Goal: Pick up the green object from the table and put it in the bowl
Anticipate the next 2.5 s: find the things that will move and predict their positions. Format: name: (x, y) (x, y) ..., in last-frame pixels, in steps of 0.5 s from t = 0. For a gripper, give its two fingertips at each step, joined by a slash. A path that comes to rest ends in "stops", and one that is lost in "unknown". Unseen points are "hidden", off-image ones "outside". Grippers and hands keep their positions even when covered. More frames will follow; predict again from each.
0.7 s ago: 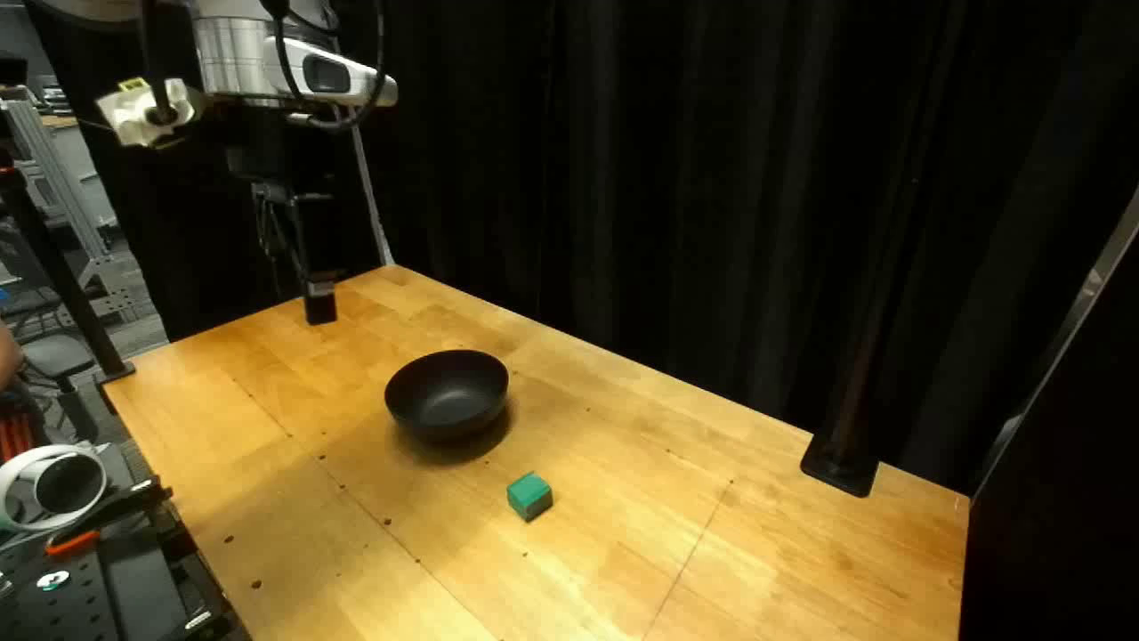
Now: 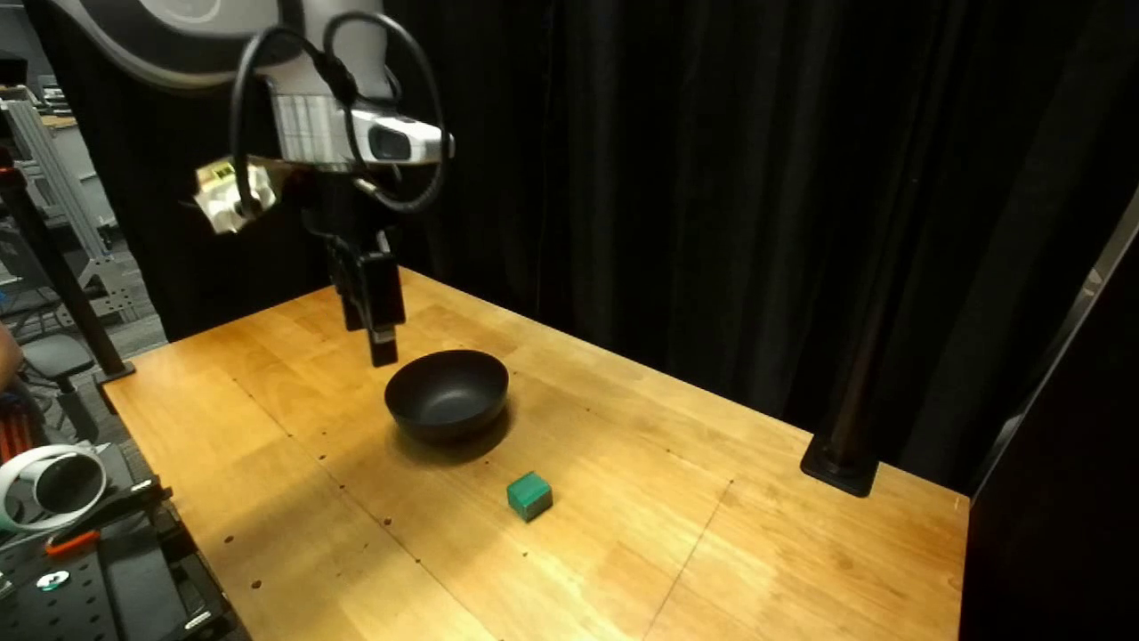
green block: (529, 497) (529, 497) (529, 497) (529, 497) (530, 502) (514, 402)
gripper: (385, 363)/(358, 331) (479, 447)/(456, 401) (523, 496)/(502, 445) (549, 526)/(529, 474) (532, 523)/(524, 498) (518, 423)/(515, 399)

